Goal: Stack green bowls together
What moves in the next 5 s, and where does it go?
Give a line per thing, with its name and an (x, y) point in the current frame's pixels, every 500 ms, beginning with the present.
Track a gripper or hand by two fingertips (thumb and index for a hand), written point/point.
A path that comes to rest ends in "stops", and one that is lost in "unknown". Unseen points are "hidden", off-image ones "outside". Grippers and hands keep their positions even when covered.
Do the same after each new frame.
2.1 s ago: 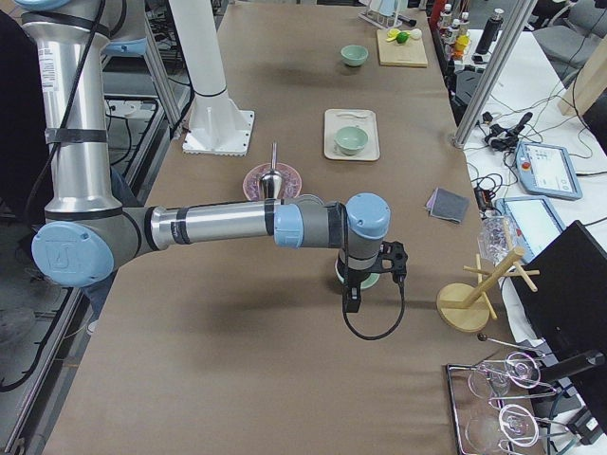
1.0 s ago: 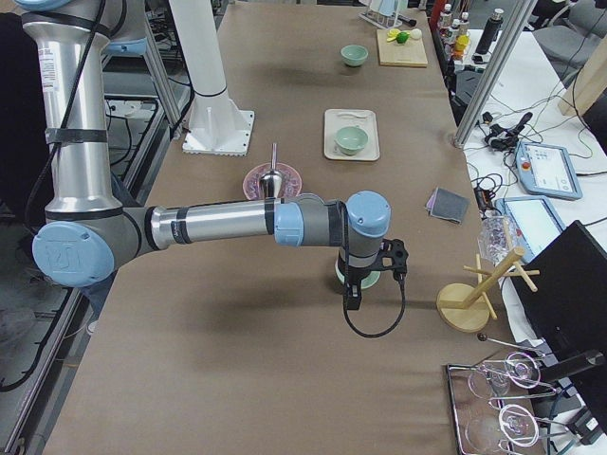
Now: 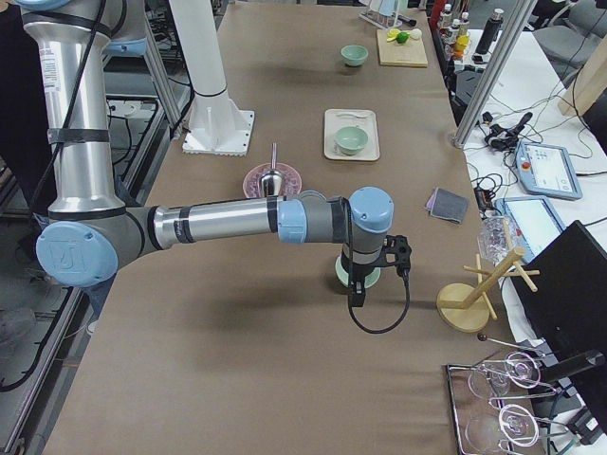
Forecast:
green bowl: (354, 55) (354, 55) (354, 55) (354, 55) (354, 55) (354, 57) (357, 55) (362, 48) (366, 42) stops
robot's left gripper: outside/(342, 0) outside outside/(346, 4) (356, 24)/(356, 32) (360, 44)/(360, 52) (358, 51)/(358, 54) (352, 49)/(352, 49) (359, 44)/(360, 44) (363, 37)/(363, 37) stops
robot's right gripper: (352, 269)/(354, 301) (353, 269)/(355, 302) (351, 268)/(354, 300) (355, 266)/(358, 297) (362, 266)/(366, 297) (367, 267)/(371, 298) (366, 269)/(369, 299) (365, 274)/(369, 304) (363, 275)/(367, 303) (360, 275)/(363, 300) (360, 282)/(361, 287)

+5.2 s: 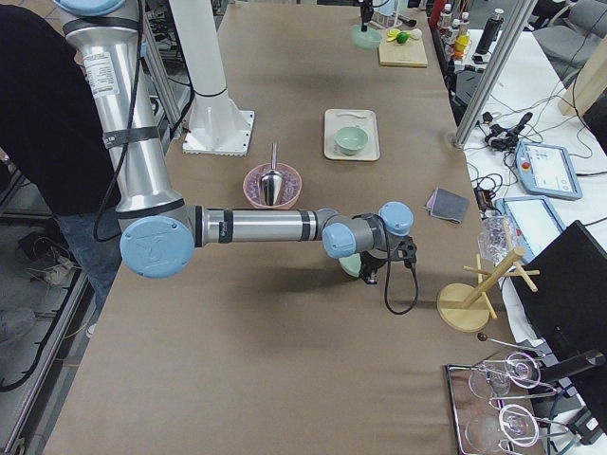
green bowl: (366, 37) (359, 67) (355, 90) (354, 110) (353, 128) (352, 131) (352, 134) (351, 137) (351, 137) hidden hidden
green bowl: (359, 258) (373, 226) (380, 211) (381, 208) (383, 205) (383, 204) (383, 204) (382, 194) (380, 169) (367, 141) (360, 134)
human hand: outside (35, 273)/(33, 280) outside outside outside outside (76, 249)/(87, 249) (15, 344)/(6, 352) outside outside outside
robot's left gripper: (362, 33)/(363, 33) (354, 57)/(354, 58) (354, 90)/(354, 90) (356, 107)/(356, 108) (348, 121)/(348, 121) (346, 126)/(346, 127) (347, 127)/(347, 128) (352, 117)/(356, 123) (359, 82)/(364, 91) (362, 59)/(366, 67) (363, 56)/(367, 64)
robot's right gripper: (362, 275)/(363, 276) (374, 241)/(374, 242) (382, 229)/(382, 230) (384, 226)/(384, 227) (384, 225)/(384, 226) (385, 224)/(385, 225) (385, 225)/(385, 226) (385, 223)/(385, 224) (382, 189)/(382, 190) (365, 148)/(365, 149) (353, 140)/(353, 141)

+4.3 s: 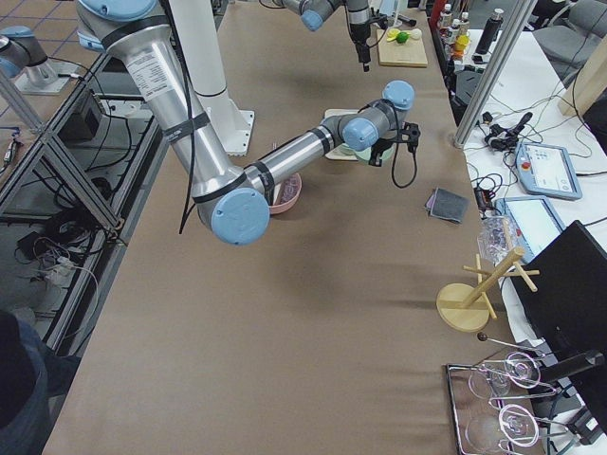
green bowl: (371, 144) (363, 137) (355, 130) (353, 131) stops
robot's left gripper: (361, 65)/(366, 74) (363, 56)/(367, 64) (362, 56)/(367, 63) (362, 56)/(367, 64) (362, 56)/(367, 64) (363, 56)/(368, 64) (365, 48)/(371, 56) (365, 24)/(366, 33) outside/(363, 7) outside/(348, 1) outside/(343, 1)
robot's right gripper: (372, 165)/(372, 166) (356, 140)/(356, 141) (354, 139)/(354, 140) (353, 139)/(353, 140) (352, 141)/(352, 142) (352, 137)/(352, 146) (372, 127)/(371, 147) (383, 162)/(385, 184) (375, 250)/(385, 279) (328, 310)/(331, 346) (321, 316)/(324, 353)

